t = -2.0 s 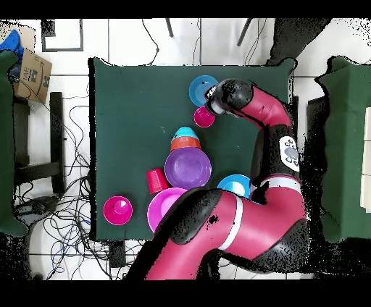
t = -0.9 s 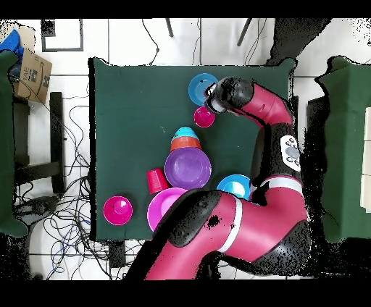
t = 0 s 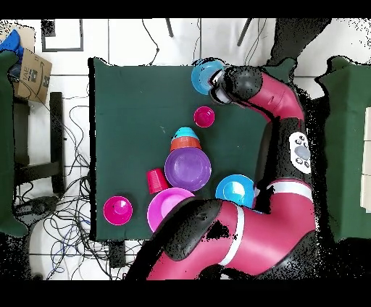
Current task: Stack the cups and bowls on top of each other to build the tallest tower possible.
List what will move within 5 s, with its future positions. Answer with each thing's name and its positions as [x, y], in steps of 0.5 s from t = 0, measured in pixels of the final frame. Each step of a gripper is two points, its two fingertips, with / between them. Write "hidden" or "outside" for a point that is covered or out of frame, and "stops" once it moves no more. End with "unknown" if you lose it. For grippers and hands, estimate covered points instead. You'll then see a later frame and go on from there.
small translucent blue bowl: [209, 77] [208, 76] [203, 78] [202, 79] [200, 81] [198, 90] [197, 99] [201, 104] [204, 107] [205, 110] [205, 113]
gripper: [222, 87]/[222, 87] [221, 86]/[221, 86] [217, 91]/[217, 91] [215, 91]/[215, 91] [214, 95]/[214, 95] [211, 104]/[211, 104] [210, 112]/[210, 112] [214, 117]/[214, 117] [219, 120]/[219, 120] [218, 123]/[218, 123] [217, 125]/[217, 125]

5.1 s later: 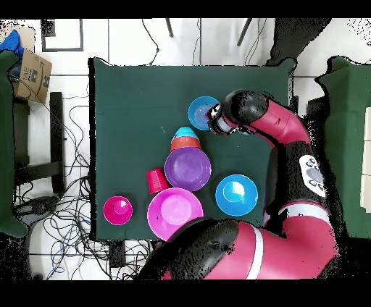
small translucent blue bowl: [205, 113] [204, 115] [205, 114] [207, 111] [207, 110] [206, 112] [205, 113] [202, 119] stops
gripper: [217, 125]/[217, 125] [217, 126]/[217, 126] [218, 124]/[218, 124] [219, 123]/[219, 123] [220, 122]/[220, 122] [219, 124]/[219, 124] [217, 126]/[217, 126] [214, 132]/[214, 132] [213, 133]/[213, 133] [214, 133]/[214, 133] [216, 130]/[216, 130]

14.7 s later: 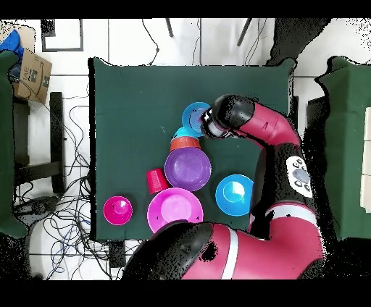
gripper: [214, 128]/[214, 128] [211, 126]/[211, 126] [212, 127]/[212, 127] [212, 127]/[212, 127] [213, 126]/[213, 126] [214, 125]/[214, 125] [214, 125]/[214, 125] [215, 130]/[215, 130] [216, 134]/[216, 134] [216, 135]/[216, 135] [218, 131]/[218, 131]

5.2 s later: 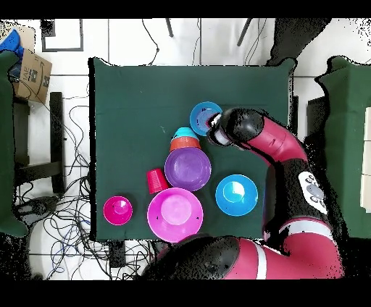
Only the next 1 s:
small translucent blue bowl: [206, 119] [202, 118] [197, 119]
gripper: [219, 130]/[219, 130] [214, 129]/[214, 129] [208, 131]/[208, 131]

